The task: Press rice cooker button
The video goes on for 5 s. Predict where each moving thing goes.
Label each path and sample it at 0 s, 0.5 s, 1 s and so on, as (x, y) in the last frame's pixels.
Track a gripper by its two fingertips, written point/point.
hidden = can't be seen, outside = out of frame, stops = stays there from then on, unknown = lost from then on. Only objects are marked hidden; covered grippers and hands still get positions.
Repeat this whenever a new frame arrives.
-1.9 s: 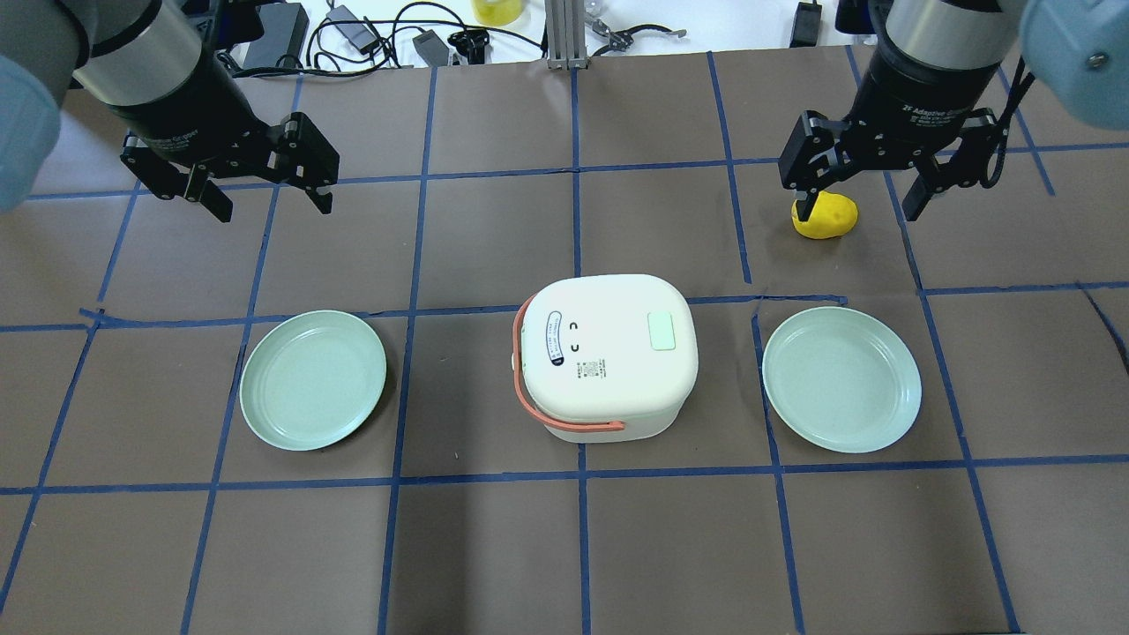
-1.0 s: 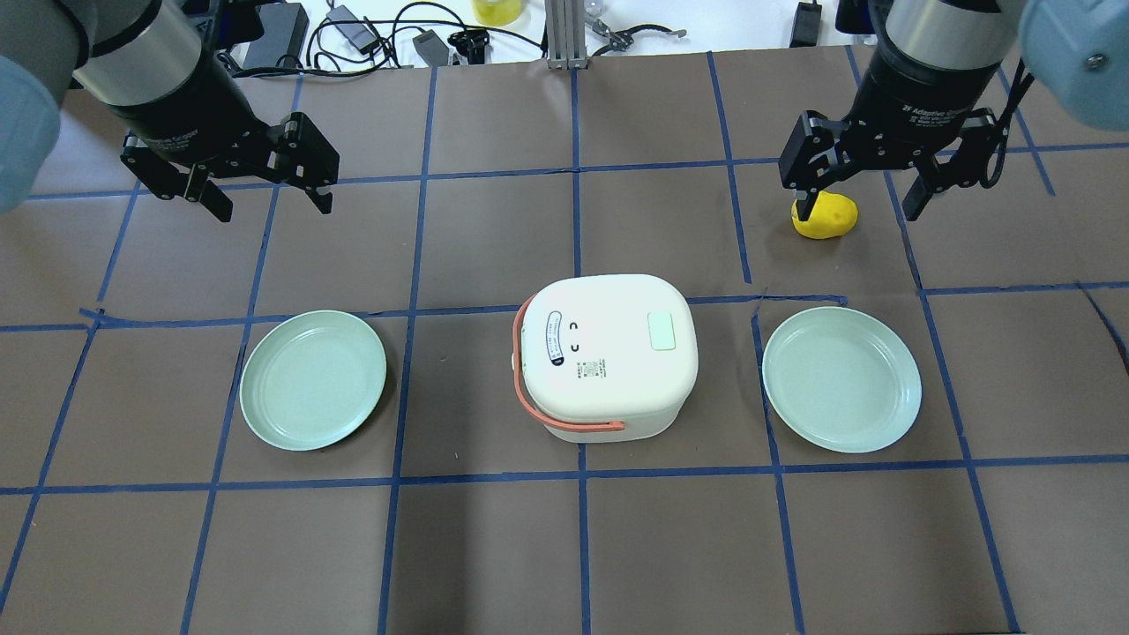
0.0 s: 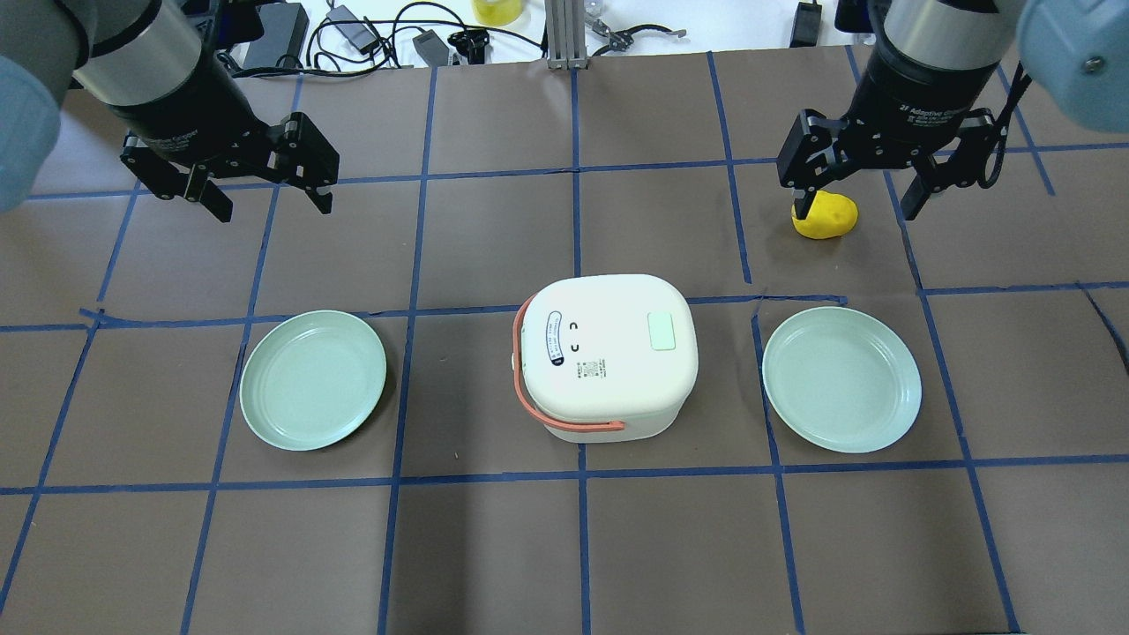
robot's right gripper: (804, 211)/(903, 212) (801, 212)/(900, 213) (800, 213)/(899, 214) (800, 212)/(899, 213) (802, 211)/(900, 212) (800, 212)/(898, 213) (781, 212)/(876, 219) (767, 233)/(794, 237) (728, 283)/(728, 283) (700, 299)/(701, 299) (677, 313)/(677, 313)

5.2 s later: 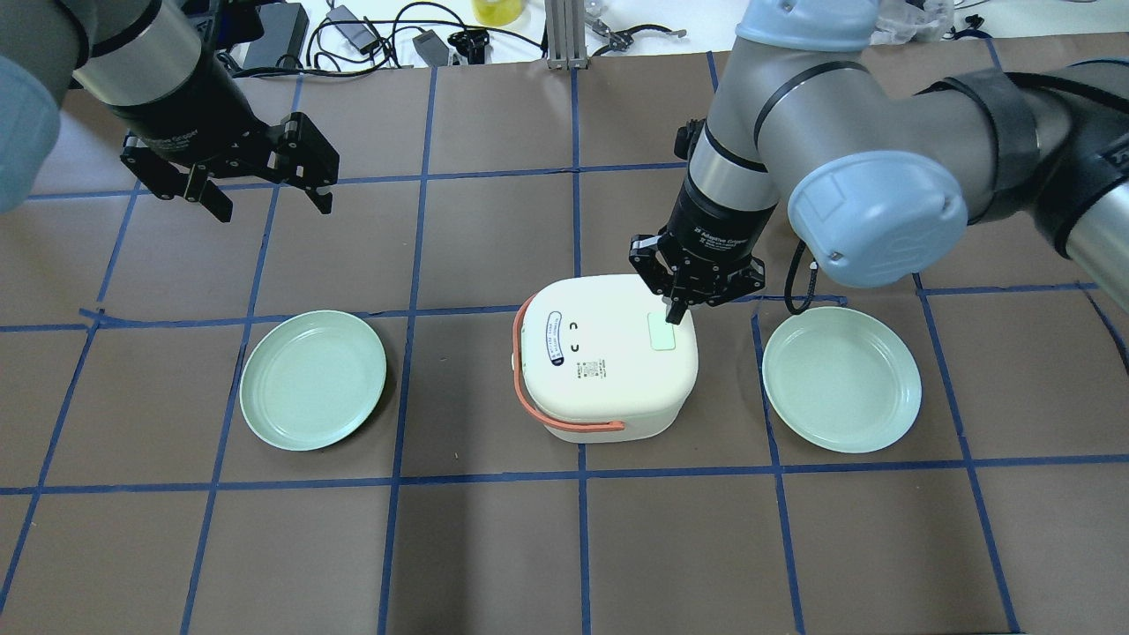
white rice cooker lid: (609, 344) (609, 344) (609, 344) (609, 344) (609, 344) (605, 340) (593, 328) (573, 316) (526, 312) stops
robot's right gripper: (673, 318)/(673, 318) (670, 324)/(670, 324) (670, 326)/(670, 326) (669, 327)/(669, 327) (666, 329)/(666, 329) (666, 330)/(666, 330) (653, 296)/(664, 300) (633, 217)/(713, 246) (708, 199)/(806, 212) (769, 191)/(869, 195) (777, 194)/(877, 195)

